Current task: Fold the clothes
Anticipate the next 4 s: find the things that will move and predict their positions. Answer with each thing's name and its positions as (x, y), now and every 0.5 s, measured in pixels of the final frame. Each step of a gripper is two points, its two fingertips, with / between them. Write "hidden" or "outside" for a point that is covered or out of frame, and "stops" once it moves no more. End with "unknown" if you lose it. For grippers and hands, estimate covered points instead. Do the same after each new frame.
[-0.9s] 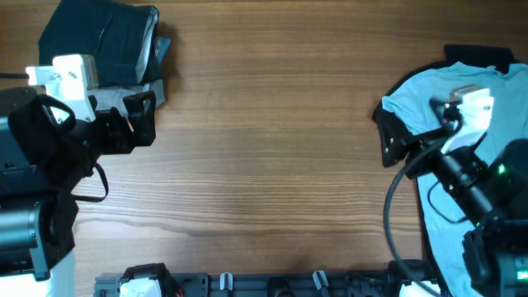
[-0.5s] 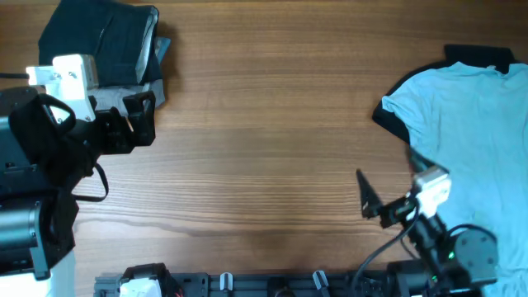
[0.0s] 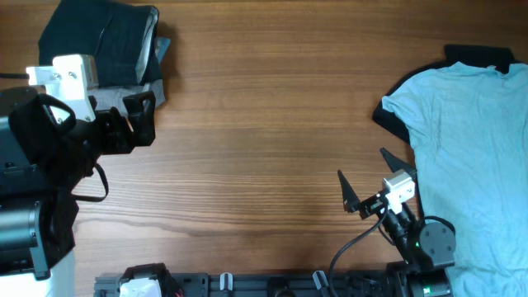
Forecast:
robot's left gripper: (98, 98)/(153, 95) (98, 98)/(153, 95) (98, 98)/(153, 95) (120, 128)/(165, 124) (137, 157)/(178, 157) (142, 158)/(181, 158) stops

